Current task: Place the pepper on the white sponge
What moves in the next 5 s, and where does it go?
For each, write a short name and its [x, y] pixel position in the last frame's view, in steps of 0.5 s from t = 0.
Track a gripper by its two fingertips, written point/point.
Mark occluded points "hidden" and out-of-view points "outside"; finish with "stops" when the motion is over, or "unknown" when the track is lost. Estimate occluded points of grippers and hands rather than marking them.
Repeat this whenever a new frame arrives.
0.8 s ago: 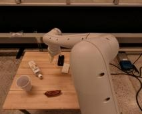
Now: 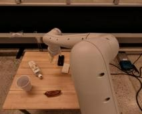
robot's right gripper: [49, 63]/[59, 56] [49, 63]/[59, 56] [49, 63]/[59, 56] [49, 63]/[59, 56] [49, 63]/[59, 56] [47, 65]/[56, 57] [43, 77]/[51, 66] [43, 91]/[50, 78] [48, 95]/[54, 82] [48, 98]/[54, 85] [49, 96]/[53, 88]

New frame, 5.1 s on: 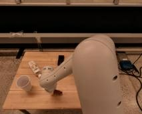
dark red pepper: [54, 92] [55, 90] [57, 80] [62, 70] [62, 66] [63, 66] [65, 66] [65, 66] [65, 66] [66, 66] [67, 66]
robot's right gripper: [49, 95]/[53, 88] [51, 90]/[52, 89] [54, 81]/[54, 80] [59, 70]/[60, 69] [58, 66]/[59, 65] [61, 66]/[61, 65] [63, 66]/[63, 65] [62, 65]/[63, 65] [60, 67]/[66, 63] [58, 69]/[68, 62] [59, 69]/[68, 62]

